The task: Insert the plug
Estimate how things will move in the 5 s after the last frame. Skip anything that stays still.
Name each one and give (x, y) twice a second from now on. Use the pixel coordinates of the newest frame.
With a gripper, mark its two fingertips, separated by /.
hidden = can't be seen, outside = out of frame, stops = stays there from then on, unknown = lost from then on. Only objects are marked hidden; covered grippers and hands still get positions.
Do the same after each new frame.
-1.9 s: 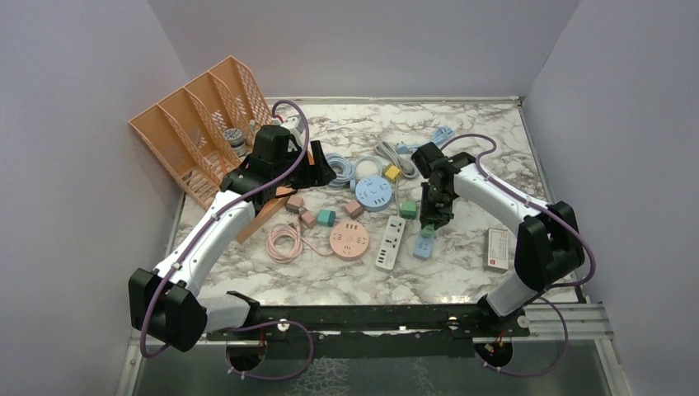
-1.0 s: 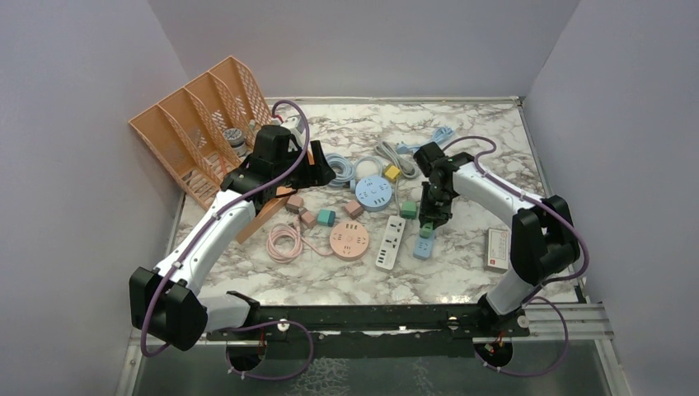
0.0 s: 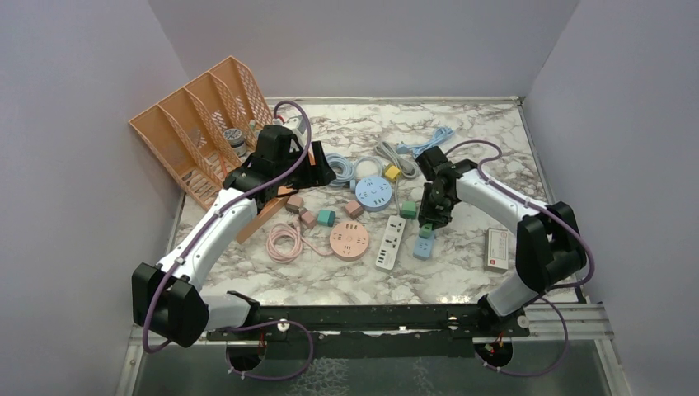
green plug: (408, 209) (408, 209) (408, 209) (408, 209) (408, 209) (408, 209) (407, 210) hidden (370, 173) (370, 172) (358, 184)
robot's left gripper: (314, 177)/(335, 175) (315, 175)/(336, 173) (315, 176)/(337, 174) (315, 176)/(337, 173) (315, 176)/(337, 173) (315, 176)/(337, 173) (319, 176)/(341, 174) (339, 168)/(357, 163) (356, 170)/(371, 162) (367, 176)/(372, 174) (352, 182)/(359, 181)
robot's right gripper: (422, 225)/(432, 228) (419, 203)/(437, 207) (403, 194)/(419, 195) (402, 206)/(417, 208) (403, 207)/(420, 209) (403, 207)/(418, 209) (400, 202)/(413, 204) (372, 172)/(382, 168) (366, 177)/(371, 164) (364, 180)/(368, 167) (364, 191)/(371, 172)

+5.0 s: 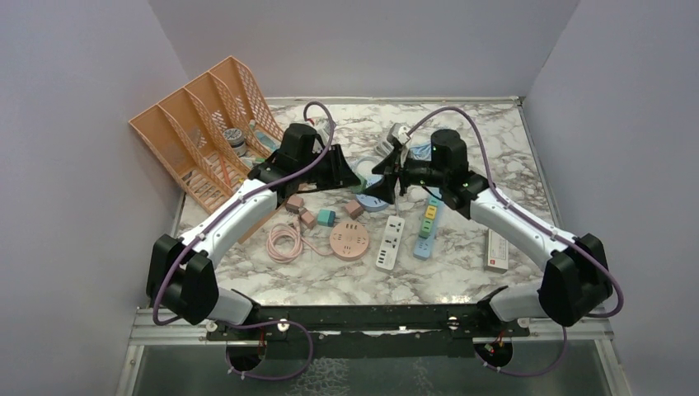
green plug: (358, 184) (347, 207) (336, 230) (338, 233) (335, 234) hidden hidden hidden (343, 229) stops
robot's left gripper: (353, 182)/(360, 181) (335, 223)/(342, 224) (332, 227)/(340, 228) (334, 229)/(342, 230) (330, 229)/(338, 229) (332, 231)/(339, 232) (336, 233)/(344, 234) (341, 229)/(349, 231) (334, 230)/(351, 233) (320, 210)/(342, 209) (319, 216)/(339, 215)
robot's right gripper: (364, 191)/(371, 172) (377, 178)/(392, 173) (387, 174)/(401, 175) (391, 176)/(406, 177) stops

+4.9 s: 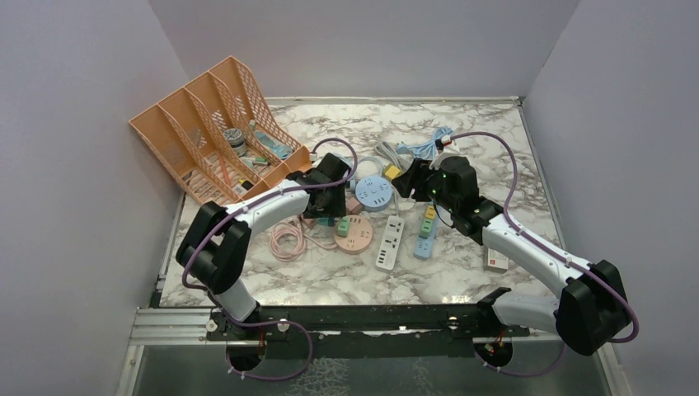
teal plug: (327, 218) (326, 219) hidden hidden hidden hidden hidden (363, 182) (357, 195) (355, 202) (356, 203)
robot's left gripper: (319, 216)/(339, 214) (320, 218)/(339, 217) (324, 210)/(339, 210) (348, 183)/(361, 186) (358, 179)/(368, 190) (362, 176)/(371, 190) (362, 175)/(372, 191) (347, 165)/(368, 188) (342, 177)/(354, 194) (350, 196)/(354, 205) (354, 203)/(355, 207)
robot's right gripper: (394, 180)/(409, 181) (395, 180)/(409, 180) (391, 181)/(407, 180) (371, 192)/(385, 185) (368, 184)/(379, 178) (370, 180)/(379, 178) (369, 182)/(371, 182) (367, 185)/(370, 183) (362, 195)/(363, 191) (362, 203)/(361, 198) (362, 205)/(361, 201)

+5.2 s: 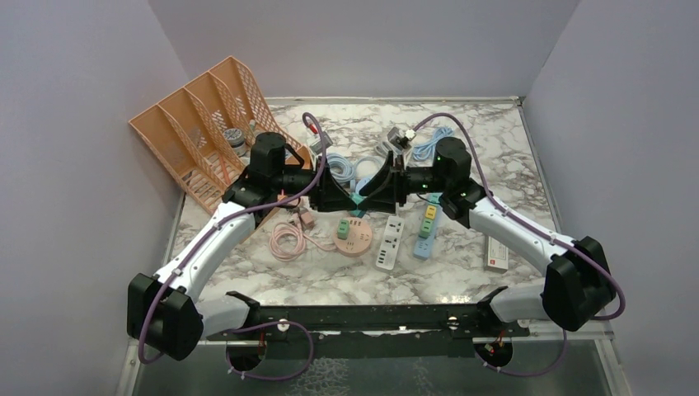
teal plug: (357, 203) (358, 213) (356, 225) (358, 232) stops
robot's left gripper: (355, 200)/(356, 204) (352, 210)/(358, 212) (352, 222)/(359, 222) (356, 228)/(364, 228) (356, 229)/(363, 230) (358, 231)/(365, 232) (359, 236)/(366, 238) (360, 235)/(368, 237) (361, 226)/(379, 231) (320, 211)/(342, 210) (299, 219)/(318, 215)
robot's right gripper: (360, 204)/(360, 192) (380, 176)/(395, 173) (397, 173)/(414, 174) stops

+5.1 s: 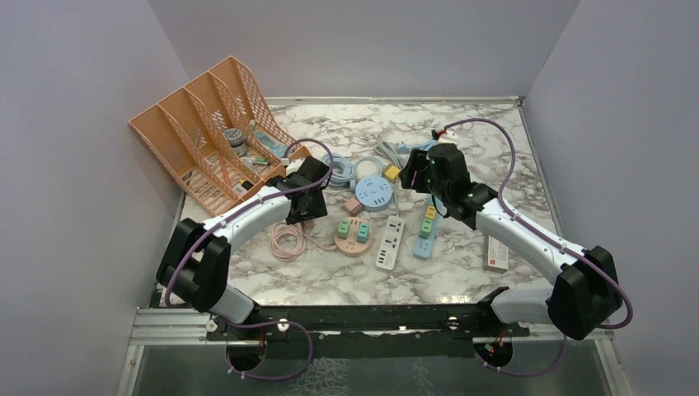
pink plug: (307, 220) (308, 221) (309, 222) hidden (351, 127) (352, 121) (352, 123) (351, 121) hidden (351, 151) (353, 158)
robot's left gripper: (300, 219)/(318, 214) (303, 217)/(316, 214) (306, 220)/(314, 218) (322, 183)/(330, 180) (354, 131)/(359, 130) (356, 120)/(360, 120) (357, 124)/(360, 124) (356, 122)/(359, 122) (354, 124)/(360, 125) (348, 145)/(356, 146) (348, 157)/(353, 159)
robot's right gripper: (401, 173)/(418, 175) (401, 174)/(419, 175) (401, 174)/(418, 175) (387, 176)/(403, 176) (365, 158)/(374, 152) (366, 136)/(367, 135) (365, 133)/(363, 131) (360, 129)/(358, 128) (355, 136)/(354, 136) (363, 153)/(363, 151) (364, 161)/(363, 158)

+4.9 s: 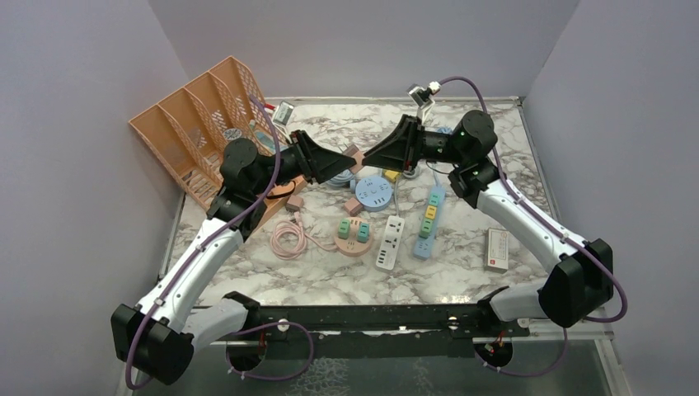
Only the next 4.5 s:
pink plug: (353, 158) (353, 158) (351, 143) (363, 152) (376, 161) (414, 228) (426, 240) stops
robot's left gripper: (349, 156)/(354, 158) (349, 157)/(352, 157) (348, 145)/(351, 144) (345, 141)/(348, 138) (310, 164)/(329, 159) (299, 176)/(321, 172) (296, 180)/(319, 176) (291, 179)/(315, 176) stops
robot's right gripper: (364, 159)/(363, 156) (363, 161)/(363, 157) (355, 144)/(356, 147) (351, 141)/(350, 143) (378, 159)/(382, 160) (412, 225)/(420, 226) (424, 237)/(432, 238) stops

